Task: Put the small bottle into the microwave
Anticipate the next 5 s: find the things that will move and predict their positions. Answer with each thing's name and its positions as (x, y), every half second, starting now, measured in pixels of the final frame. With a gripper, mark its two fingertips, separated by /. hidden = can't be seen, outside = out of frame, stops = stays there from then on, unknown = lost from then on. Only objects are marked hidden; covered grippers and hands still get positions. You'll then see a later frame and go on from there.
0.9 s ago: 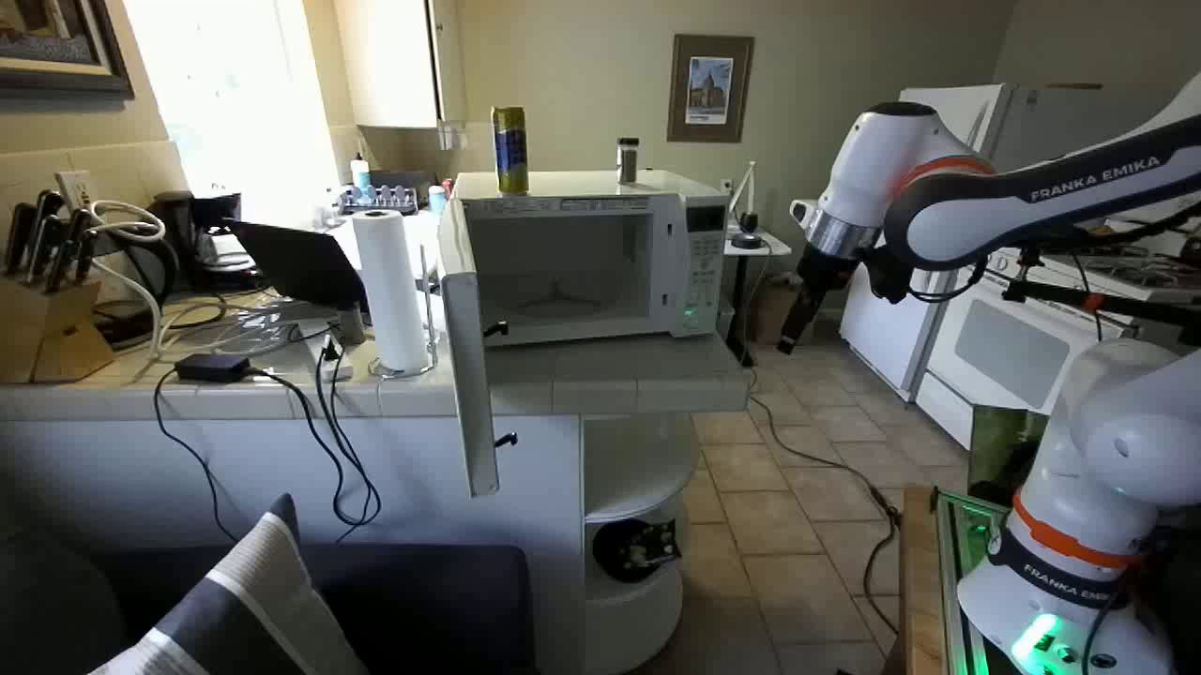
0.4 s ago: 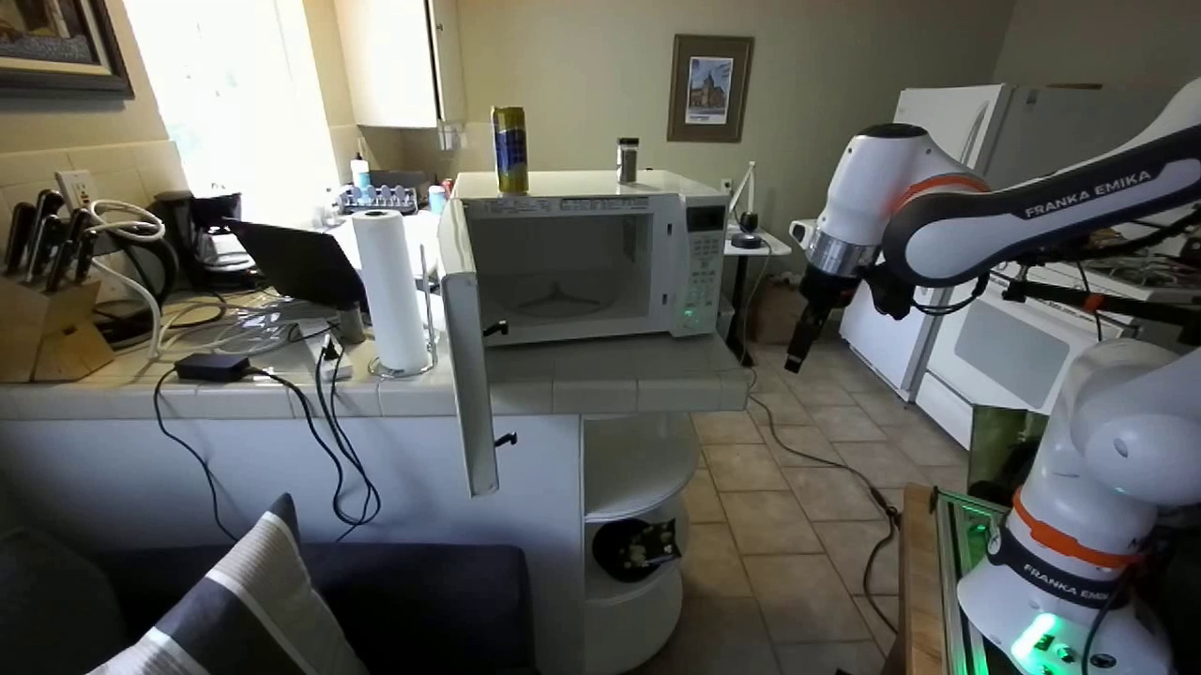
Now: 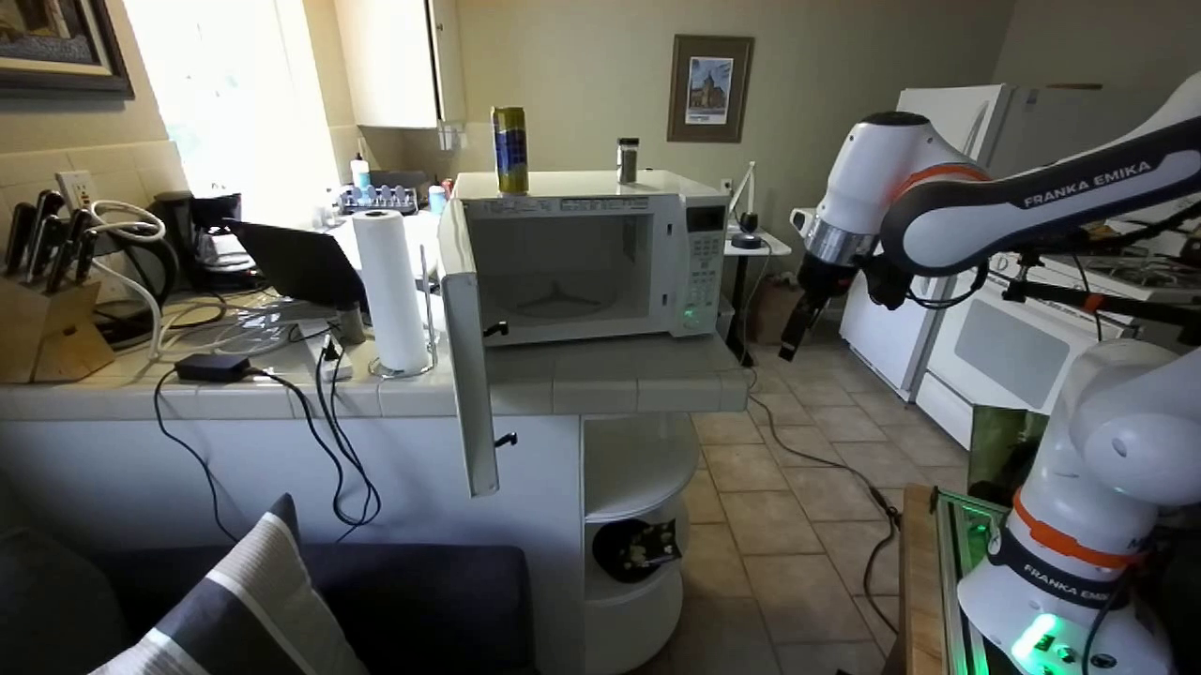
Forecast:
gripper: (801, 327)/(784, 354) (787, 250)/(757, 265) (780, 189)/(744, 194) (756, 157)/(716, 156) (753, 148)/(712, 146) (739, 146)/(697, 141) (692, 145)/(652, 139) (669, 138)/(630, 136) (643, 146)/(606, 148) stops

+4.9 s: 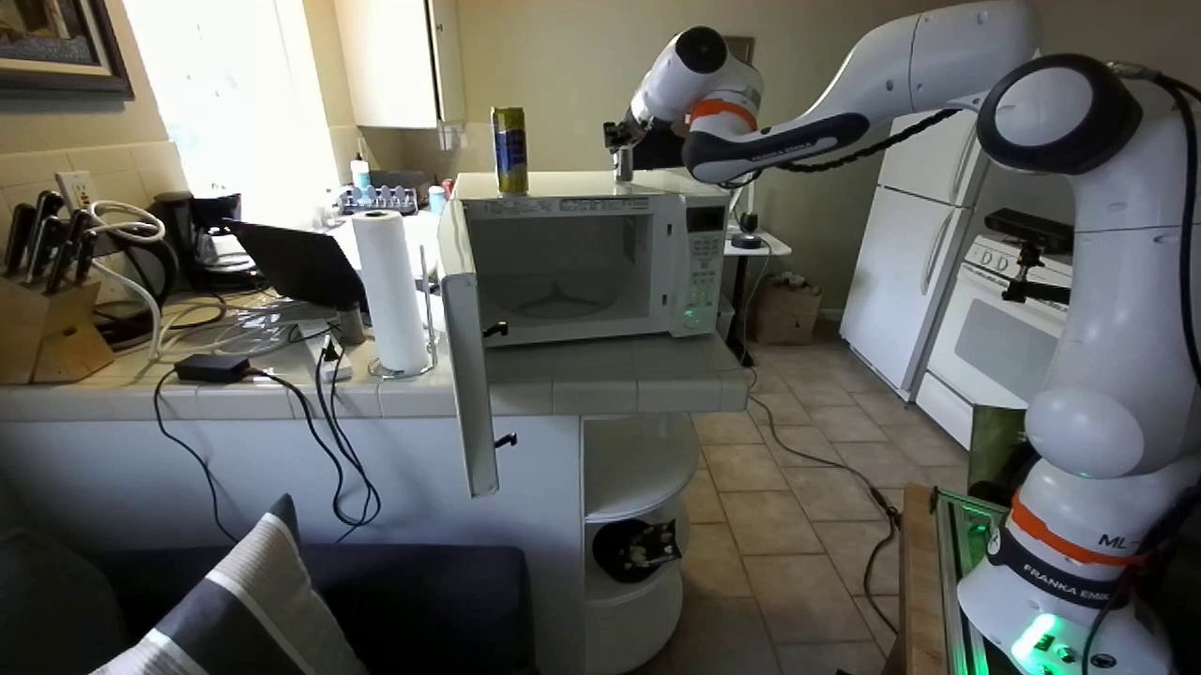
small bottle with black cap: (623, 159) (621, 146) (632, 161) (625, 210) hidden hidden hidden hidden hidden hidden (569, 292)
gripper: (633, 146)/(613, 148) (631, 132)/(608, 131) (659, 138)/(632, 135) (638, 210)/(611, 208) (623, 276)/(599, 275) (596, 270)/(573, 268) (585, 269)/(563, 268) (580, 272)/(558, 272) (579, 278)/(556, 279) (587, 276)/(547, 277) (608, 255)/(564, 262)

